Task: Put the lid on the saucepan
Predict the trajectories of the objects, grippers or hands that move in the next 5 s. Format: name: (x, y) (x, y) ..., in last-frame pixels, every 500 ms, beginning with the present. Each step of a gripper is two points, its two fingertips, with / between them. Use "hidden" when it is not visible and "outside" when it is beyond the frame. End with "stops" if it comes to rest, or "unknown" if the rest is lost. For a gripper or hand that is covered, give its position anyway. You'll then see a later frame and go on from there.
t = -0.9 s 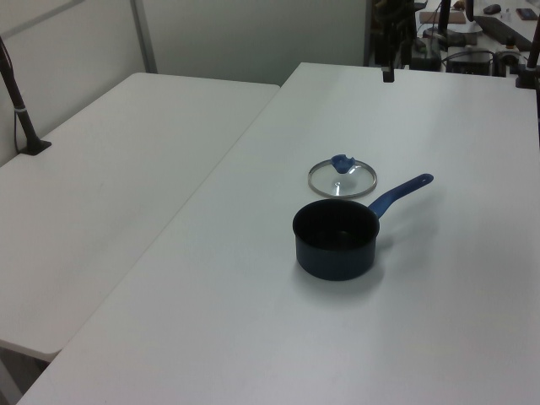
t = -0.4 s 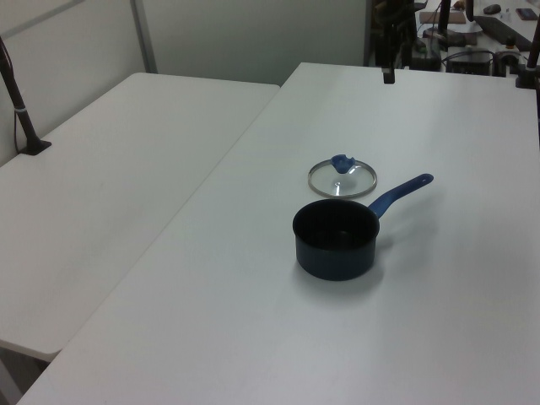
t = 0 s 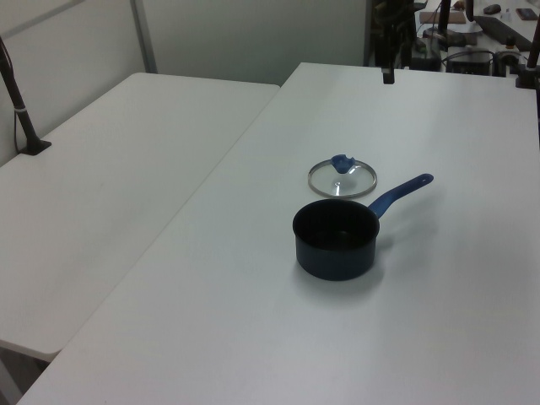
glass lid with blue knob: (343, 177) (343, 177) (343, 177) (343, 177) (342, 177) (342, 177) (341, 164) (341, 135) (326, 165) (325, 199) (333, 212)
gripper: (406, 68)/(390, 85) (391, 70)/(374, 85) (374, 107)/(358, 122) (355, 145)/(341, 163) (348, 157)/(332, 176) (344, 164)/(334, 176) (345, 153)/(335, 165) (348, 115)/(335, 124) (330, 149)/(318, 160) (327, 178)/(317, 193) (335, 192)/(325, 208)

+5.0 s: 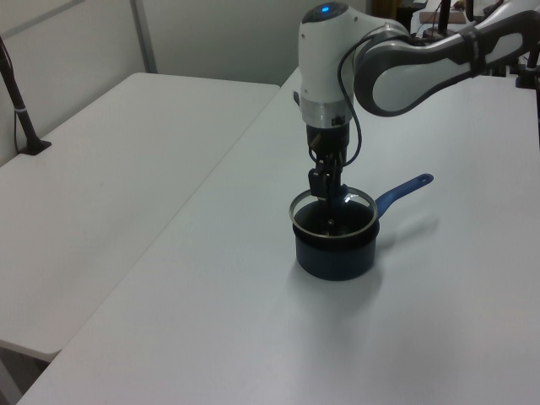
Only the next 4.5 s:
glass lid with blue knob: (333, 212) (339, 217) (342, 224) (341, 227) (341, 228) (338, 225) stops
gripper: (335, 192)/(325, 208) (341, 197)/(332, 214) (342, 203)/(334, 221) (343, 207)/(334, 226) (341, 207)/(331, 226) (343, 195)/(327, 222) (353, 150)/(336, 174) (363, 134)/(345, 156) (384, 85)/(368, 103) (396, 67)/(378, 82)

